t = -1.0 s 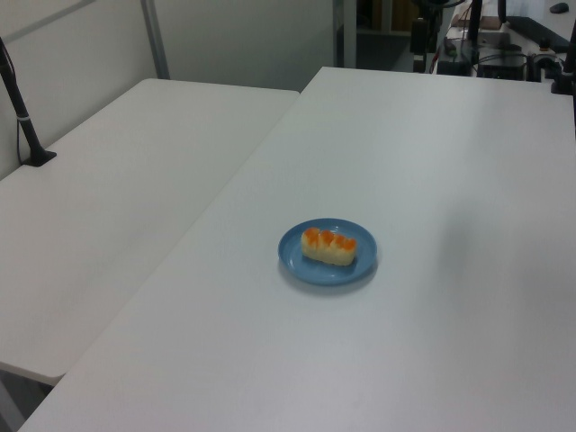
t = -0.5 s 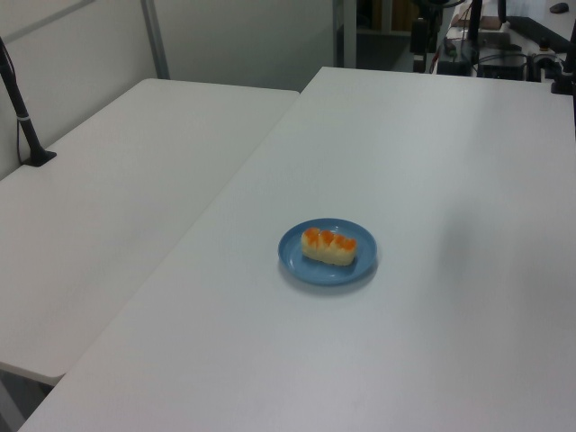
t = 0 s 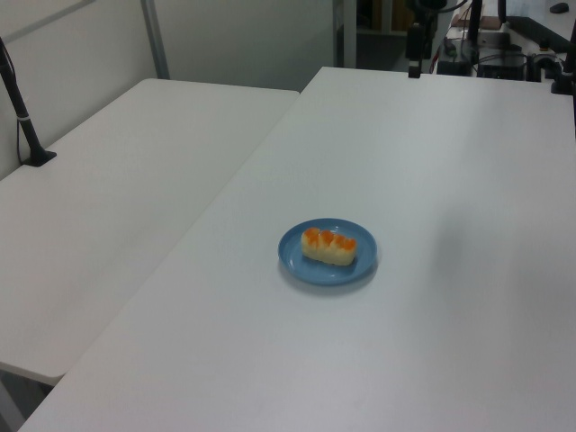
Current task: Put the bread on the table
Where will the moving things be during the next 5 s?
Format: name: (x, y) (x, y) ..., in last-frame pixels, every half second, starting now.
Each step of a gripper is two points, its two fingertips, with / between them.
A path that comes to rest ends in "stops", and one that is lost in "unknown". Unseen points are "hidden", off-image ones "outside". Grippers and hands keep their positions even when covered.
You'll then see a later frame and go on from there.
yellow bread with orange top: (328, 247) (328, 247) (328, 247) (329, 246) (327, 242) (323, 225) (335, 189) (353, 179) (359, 188) stops
gripper: (425, 61)/(415, 79) (388, 112)/(372, 132) (354, 194)/(334, 217) (342, 229)/(320, 252) (337, 239)/(325, 252) (323, 219)/(312, 230) (340, 178)/(332, 189) (358, 174)/(352, 187) (361, 167)/(351, 191) (370, 107)/(358, 129) (420, 60)/(407, 80)

